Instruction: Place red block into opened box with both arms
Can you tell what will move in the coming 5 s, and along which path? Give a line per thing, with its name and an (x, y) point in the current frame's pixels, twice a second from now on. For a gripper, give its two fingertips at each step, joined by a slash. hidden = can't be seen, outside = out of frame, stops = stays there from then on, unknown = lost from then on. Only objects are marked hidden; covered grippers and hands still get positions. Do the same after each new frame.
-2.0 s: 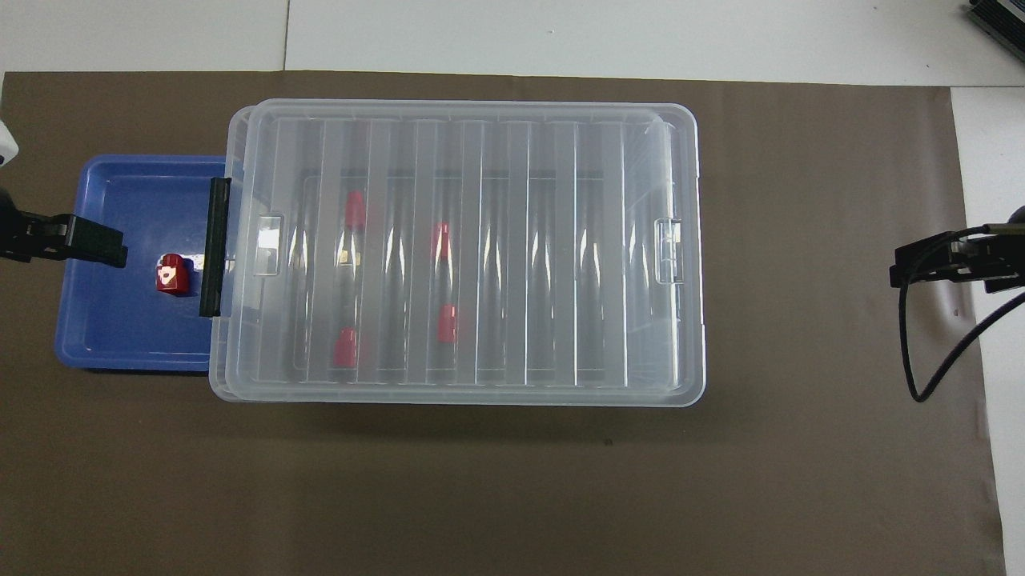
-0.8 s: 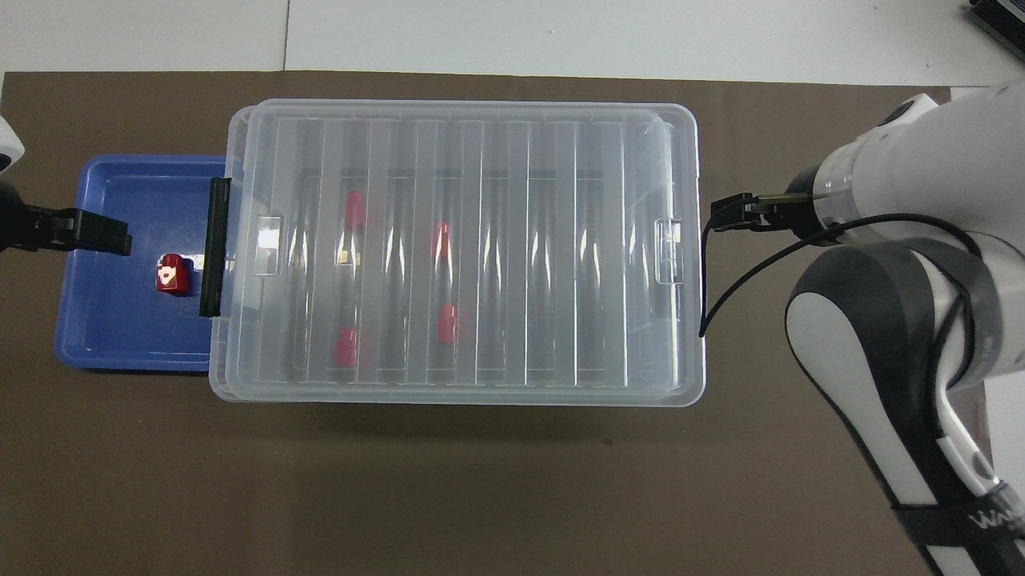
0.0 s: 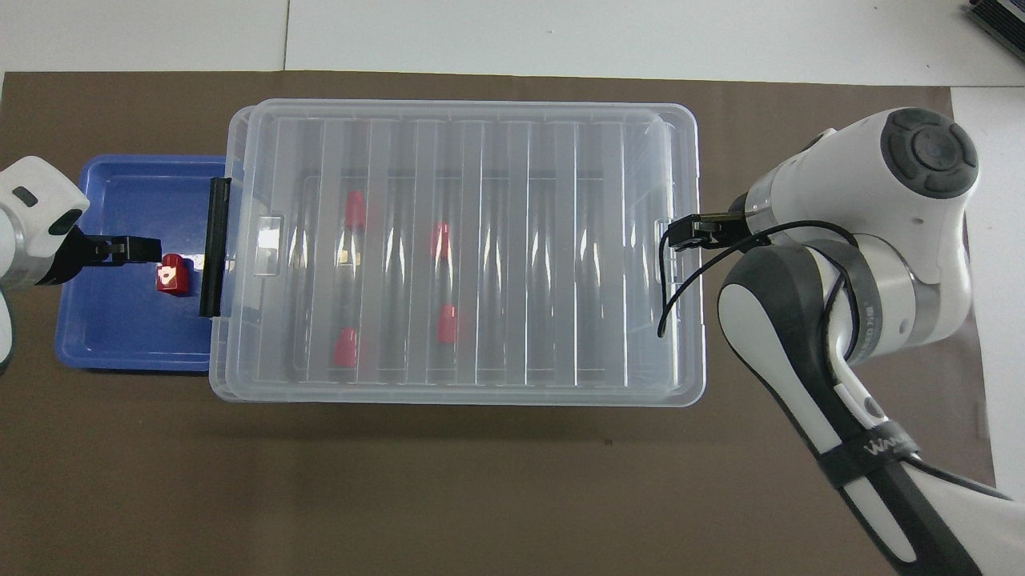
red block: (173, 275) (173, 275) (173, 275) (173, 275) (156, 268) (112, 252) (109, 249) (215, 246) (295, 252) (328, 262) (346, 268)
clear ribbed plastic lid: (461, 253) (488, 251) (523, 250) (547, 252) (573, 253) (597, 254) (618, 254) (633, 254) stops
robot's left gripper: (152, 251)/(81, 254) (171, 268)/(108, 273) (187, 271)/(129, 277) (191, 272)/(146, 277) (181, 274)/(160, 276) (121, 251)/(96, 253) (125, 245)/(95, 250) (245, 230)/(217, 241) (318, 242)/(293, 250) (337, 258)/(315, 264) (356, 266)/(335, 271)
robot's right gripper: (744, 243)/(680, 242) (770, 235)/(703, 237) (805, 229)/(737, 230) (833, 235)/(764, 236) (854, 236)/(785, 242) (881, 241)/(811, 248) (907, 249)/(836, 256) (924, 251)/(853, 259) (957, 254)/(879, 262) (997, 271)/(908, 264) (1002, 283)/(911, 268)

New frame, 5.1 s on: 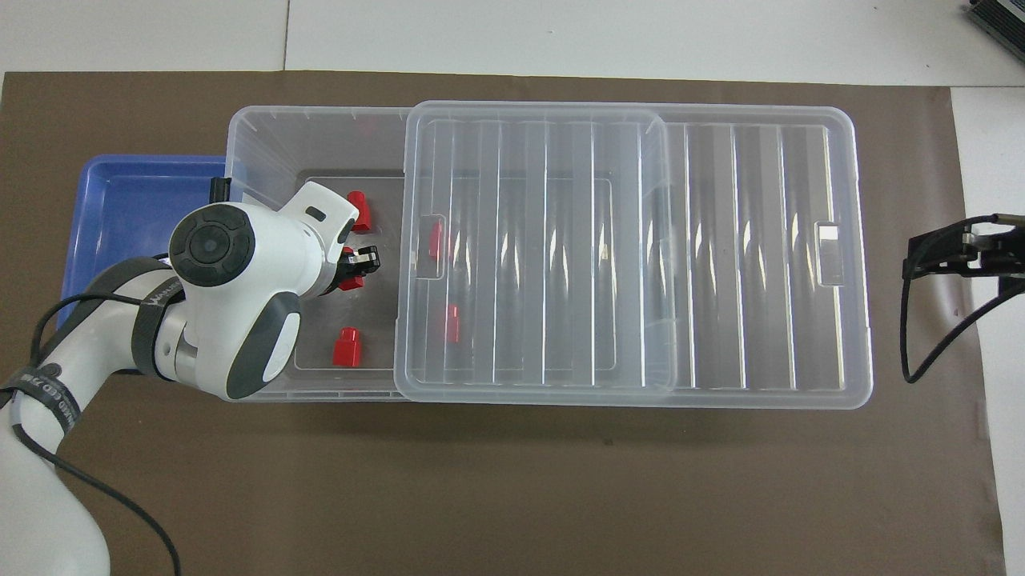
clear ribbed plastic lid: (633, 254) (633, 254) (633, 254) (633, 254) (633, 254) (633, 254) (633, 254) (633, 254) (633, 254) (633, 254) (600, 253)
robot's left gripper: (358, 267)/(337, 272) (367, 274)/(347, 279) (369, 271)/(349, 276) (374, 270)/(351, 276) (383, 264)/(331, 279) (361, 257)/(304, 282) (332, 256)/(268, 285) (259, 253)/(178, 280) (148, 263)/(57, 272) (136, 277)/(45, 278) (112, 282)/(19, 280)
robot's right gripper: (1000, 285)/(910, 270) (999, 287)/(909, 271) (997, 287)/(907, 273) (996, 287)/(906, 276) (984, 288)/(898, 281) (988, 288)/(903, 284) (957, 289)/(926, 288) (957, 268)/(956, 268) (906, 233)/(906, 233) (870, 227)/(870, 228) (827, 223)/(827, 224)

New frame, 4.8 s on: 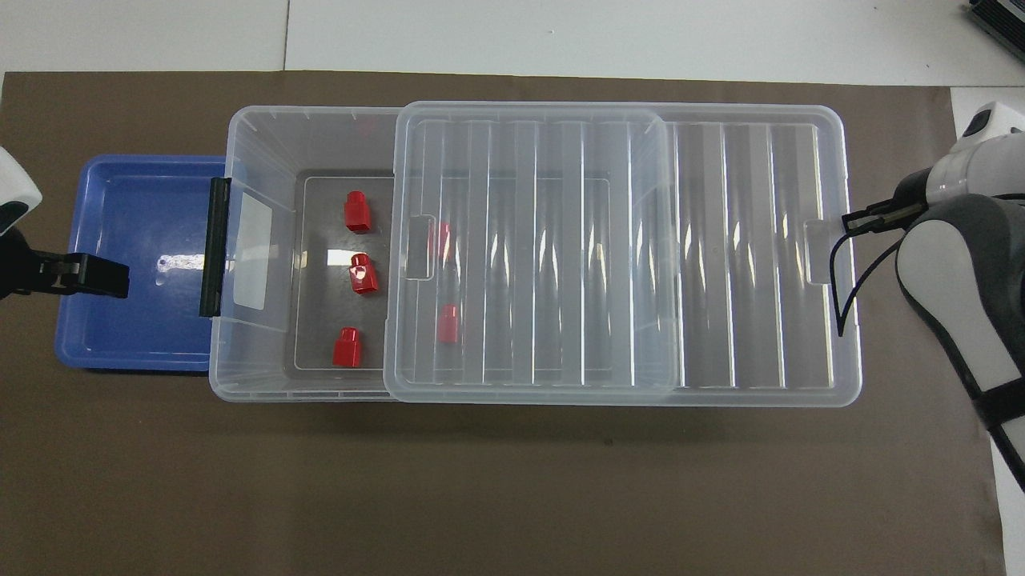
clear ribbed plastic lid: (621, 253) (568, 253) (532, 253) (510, 253) (489, 253) (483, 253) (479, 253) (476, 253) (473, 253) (457, 253) (456, 253)
robot's left gripper: (117, 285)/(25, 283) (120, 283)/(28, 279) (125, 282)/(34, 278) (124, 282)/(33, 278) (128, 282)/(37, 277) (127, 279)/(36, 274) (140, 273)/(50, 266) (139, 261)/(51, 256) stops
robot's right gripper: (848, 224)/(847, 225) (796, 224)/(795, 224) (759, 228)/(758, 228) (736, 231)/(735, 231) (716, 235)/(715, 235) (712, 236)/(712, 236) (708, 236)/(708, 236) (706, 237)/(706, 237) (705, 238)/(704, 238) (694, 242)/(693, 242) (715, 240)/(706, 241)

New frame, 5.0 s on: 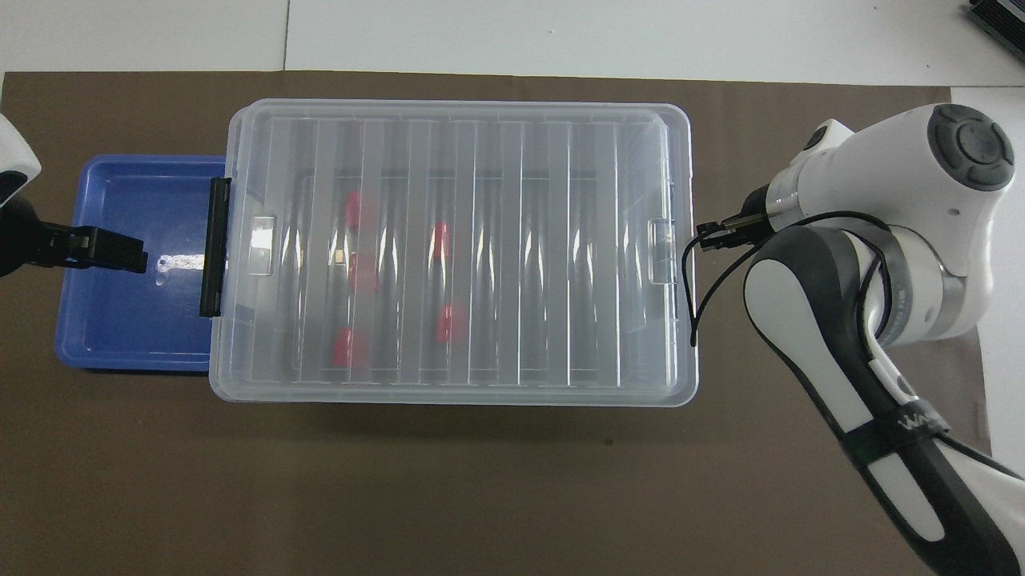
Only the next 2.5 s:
robot's right gripper: (717, 239)/(707, 241) (844, 231)/(777, 238) (954, 262)/(867, 256) (1005, 295)/(913, 283) (998, 298)/(908, 289) (999, 298)/(908, 290)

